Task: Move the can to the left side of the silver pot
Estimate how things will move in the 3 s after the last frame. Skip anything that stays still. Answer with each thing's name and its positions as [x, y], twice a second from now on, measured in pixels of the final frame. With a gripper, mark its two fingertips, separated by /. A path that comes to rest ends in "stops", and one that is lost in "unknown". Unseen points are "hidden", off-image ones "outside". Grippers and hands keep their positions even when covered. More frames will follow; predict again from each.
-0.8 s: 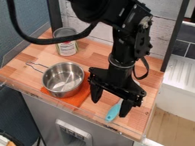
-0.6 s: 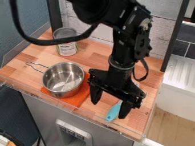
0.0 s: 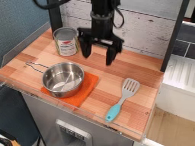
tin can with white and green label: [66, 42] [66, 42] [65, 42] [64, 44] [55, 47] [45, 50] [35, 53]
black robot gripper: [86, 58]/[108, 65] [82, 35]/[99, 42] [74, 30]/[88, 38] [68, 36]/[81, 44] [57, 37]/[70, 45] [43, 36]/[57, 43] [30, 34]/[44, 42]

